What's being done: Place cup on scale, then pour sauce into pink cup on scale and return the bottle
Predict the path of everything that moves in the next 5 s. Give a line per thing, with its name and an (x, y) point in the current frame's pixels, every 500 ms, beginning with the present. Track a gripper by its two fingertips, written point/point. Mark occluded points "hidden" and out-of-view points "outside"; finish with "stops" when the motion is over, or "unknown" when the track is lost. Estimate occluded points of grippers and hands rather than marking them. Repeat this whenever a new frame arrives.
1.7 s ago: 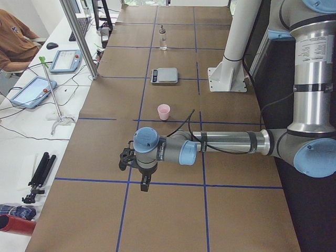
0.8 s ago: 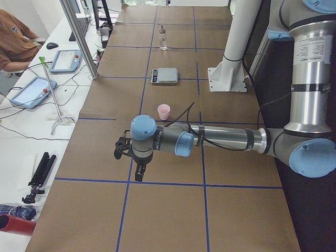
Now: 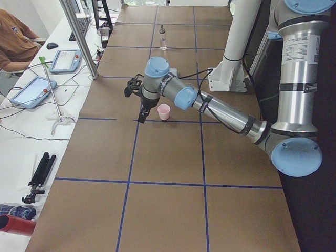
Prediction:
pink cup: (164, 112) (164, 112) (164, 112) (164, 112) (164, 112) (164, 112) (164, 112) (164, 112) (164, 112) (164, 105) (165, 95)
robot's left gripper: (143, 120)/(150, 106) (147, 108)/(153, 95) (154, 111)/(157, 98) (157, 117)/(157, 105) (162, 117)/(162, 106) (163, 119)/(163, 108) (163, 120)/(163, 109) (164, 120)/(164, 110) (164, 119)/(165, 113) (165, 116)/(165, 115) (167, 107)/(167, 107)

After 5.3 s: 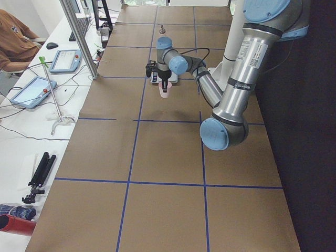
pink cup: (165, 89) (165, 74) (164, 60) (165, 63) (165, 65) (166, 66) stops
robot's left gripper: (165, 93)/(165, 93) (165, 70)/(165, 70) (167, 63)/(167, 63) (168, 66)/(168, 66) (169, 68)/(169, 68) (169, 70)/(168, 70) (169, 71)/(168, 69) (168, 71)/(166, 65) (167, 66)/(164, 57) (164, 65)/(162, 55) (163, 72)/(162, 61)
robot's right gripper: (170, 3)/outside (170, 1)/outside outside outside outside outside outside (177, 1)/outside (182, 5)/(183, 2) (183, 16)/(184, 11) (178, 25)/(179, 21)

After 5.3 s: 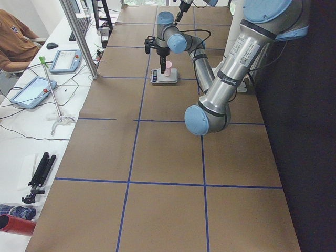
robot's left gripper: (162, 74)/(162, 63) (156, 80)/(158, 70) (147, 91)/(153, 81) (139, 105)/(147, 96) (134, 110)/(143, 100) (132, 111)/(141, 101) (129, 113)/(138, 103) (126, 116)/(136, 107) stops
robot's right gripper: (176, 28)/(176, 24) (176, 33)/(175, 28) (175, 35)/(175, 29) (173, 36)/(172, 30) (171, 38)/(171, 31) (168, 40)/(168, 34) (165, 42)/(166, 36) (163, 43)/(164, 37) (162, 44)/(163, 38) (161, 44)/(162, 38) (159, 40)/(160, 36)

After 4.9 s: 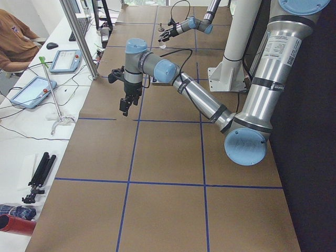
clear glass sauce bottle: (162, 37) (160, 33) (157, 29) (156, 28) (156, 29) (159, 34) (161, 38) (163, 42) (163, 46) stops
robot's left gripper: (126, 116)/(135, 106) (125, 123)/(135, 113) (124, 142)/(135, 131) (118, 167)/(131, 154) (121, 186)/(133, 170) (124, 186)/(136, 169) (124, 186)/(136, 170) stops
robot's right gripper: (160, 42)/(160, 38) (157, 37)/(158, 32) (155, 33)/(155, 28) (154, 34)/(153, 28) (154, 34)/(152, 27) (154, 33)/(153, 26) (158, 41)/(157, 33) (161, 49)/(160, 41) stops

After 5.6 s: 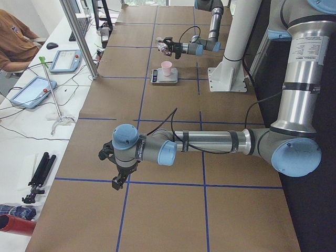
clear glass sauce bottle: (163, 47) (163, 46) (162, 45) (162, 44) (162, 43) (162, 40) (163, 40) (163, 40) (164, 41) (164, 44) (163, 46)
robot's right gripper: (160, 51)/(160, 43) (159, 50)/(159, 43) (159, 49)/(159, 42) (159, 47)/(159, 41) (159, 44)/(159, 39) (159, 41)/(160, 37) (160, 40)/(160, 35) (160, 41)/(161, 36) (160, 44)/(160, 37) (160, 48)/(160, 40) (161, 52)/(160, 44)

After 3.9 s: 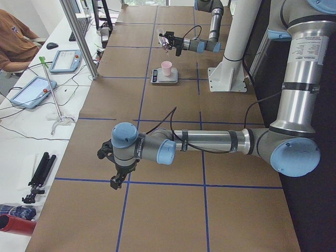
clear glass sauce bottle: (164, 41) (164, 43) (163, 46) (164, 44) (164, 42) (164, 38) (164, 34) (162, 32) (159, 30) (161, 33) (162, 35)
robot's left gripper: (120, 186)/(133, 170) (119, 185)/(132, 170) (119, 185)/(132, 169) (119, 184)/(132, 169) (118, 184)/(132, 168) (117, 182)/(131, 166) (116, 177)/(130, 162) (116, 175)/(130, 160) stops
robot's right gripper: (160, 43)/(160, 37) (160, 47)/(160, 40) (161, 51)/(160, 43) (161, 54)/(161, 45) (162, 49)/(161, 41) (163, 43)/(162, 36) (162, 37)/(161, 32) (159, 35)/(160, 32) (157, 35)/(158, 31) (158, 37)/(159, 33) (161, 41)/(162, 36)

